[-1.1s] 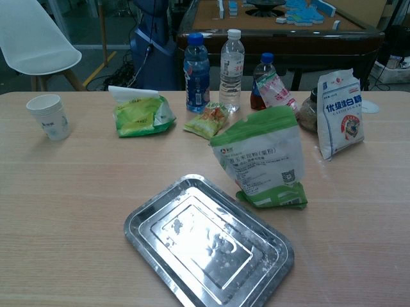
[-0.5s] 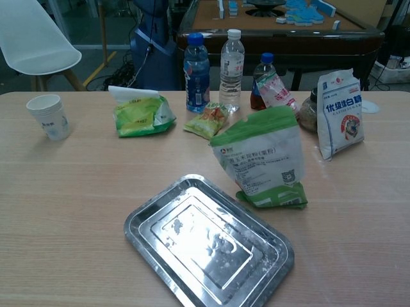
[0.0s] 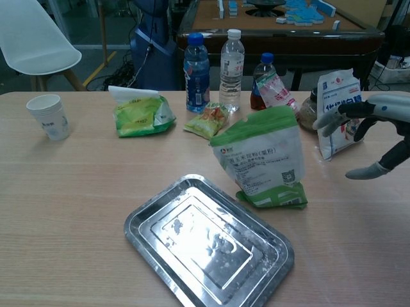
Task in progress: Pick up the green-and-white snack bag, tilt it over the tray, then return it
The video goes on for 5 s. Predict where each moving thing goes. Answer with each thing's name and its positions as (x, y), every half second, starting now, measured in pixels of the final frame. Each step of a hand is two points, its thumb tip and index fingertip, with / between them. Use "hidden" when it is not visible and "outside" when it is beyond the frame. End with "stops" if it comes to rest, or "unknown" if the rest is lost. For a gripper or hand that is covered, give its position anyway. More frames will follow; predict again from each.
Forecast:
green-and-white snack bag: (263, 157) (262, 157) (260, 156) (260, 151) (239, 141) (218, 164) (218, 169) (230, 163) (259, 151) (268, 155) (268, 159)
five-fingered robot hand: (347, 175)/(314, 127) (300, 183)/(288, 140) (280, 175)/(275, 149) (278, 143)/(270, 134) (255, 128)/(246, 121) (232, 142)/(220, 136) (231, 147)/(219, 140) (246, 143)/(236, 135) (275, 143)/(266, 134) (286, 148)/(279, 139) (281, 166)/(281, 145)

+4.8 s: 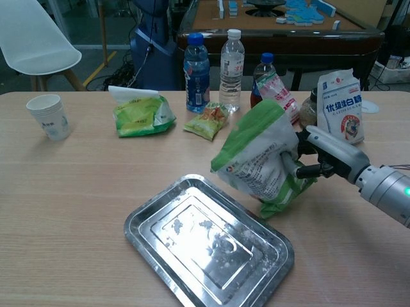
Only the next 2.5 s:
green-and-white snack bag: (265, 159) (272, 159) (285, 161) (283, 160) stops
five-fingered robot hand: (283, 155)/(277, 145) (277, 182)/(288, 146) (317, 182)/(306, 141) (364, 170)/(348, 133) (393, 164)/(373, 129) outside

